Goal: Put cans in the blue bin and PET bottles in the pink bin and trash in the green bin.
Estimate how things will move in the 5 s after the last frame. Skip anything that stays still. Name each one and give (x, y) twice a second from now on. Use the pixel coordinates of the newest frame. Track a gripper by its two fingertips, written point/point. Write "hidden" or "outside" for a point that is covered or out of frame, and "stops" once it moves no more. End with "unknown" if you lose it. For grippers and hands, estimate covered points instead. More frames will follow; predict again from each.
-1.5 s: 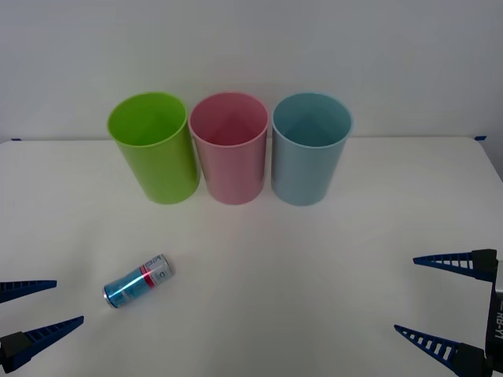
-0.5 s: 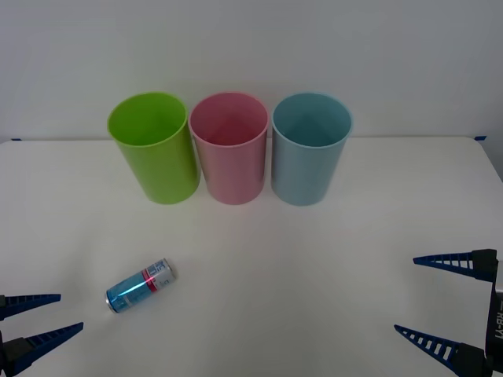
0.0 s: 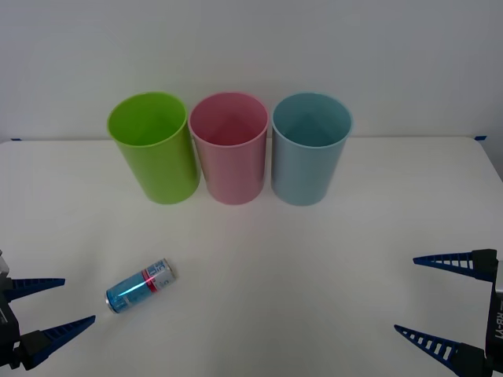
robot's left gripper: (90, 321)/(64, 286) (95, 314)/(66, 274) (95, 312)/(67, 269) (105, 314)/(79, 271) (127, 299)/(101, 259) (138, 298)/(114, 259) (149, 295)/(126, 257) (155, 301)/(134, 263) (162, 299)/(141, 262) (165, 302)/(145, 264) (166, 293)/(155, 272)

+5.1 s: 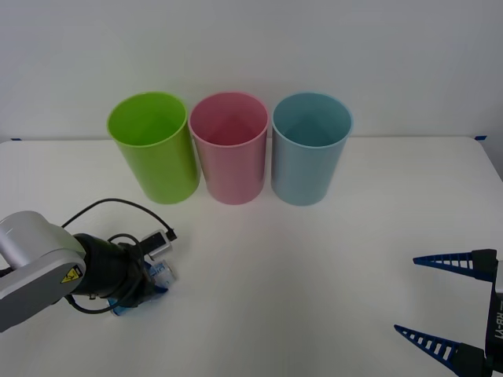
blue and silver drink can: (141, 287) (144, 276) (147, 264) (157, 250) (180, 230) (211, 183) (240, 139) (262, 106) (284, 73) (302, 50) (308, 63)
robot's left gripper: (164, 288)/(157, 275) (165, 278)/(163, 275) (177, 250)/(175, 247) (173, 250)/(171, 247) (199, 222)/(197, 219) (222, 187)/(220, 183) (261, 120)/(258, 117) (296, 62)/(292, 61) (315, 25)/(312, 25) (319, 32)/(316, 31) (325, 42)/(321, 41)

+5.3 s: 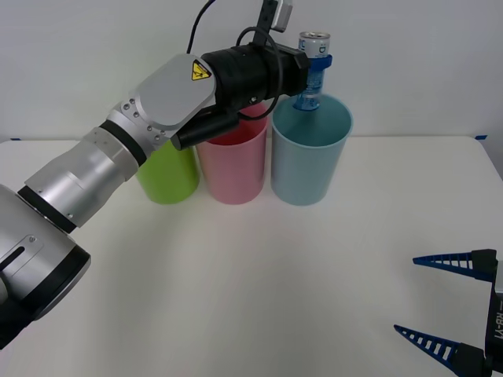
blue and silver drink can: (311, 71) (312, 77) (307, 139) (304, 162) hidden (300, 164) stops
robot's left gripper: (326, 55)/(323, 54) (327, 63)/(324, 62) (341, 65)/(312, 56) (350, 60)/(306, 46) (362, 30)/(315, 17) outside outside (206, 14)/outside (142, 120)/(119, 90) (117, 207)/(95, 172) (117, 266)/(92, 228)

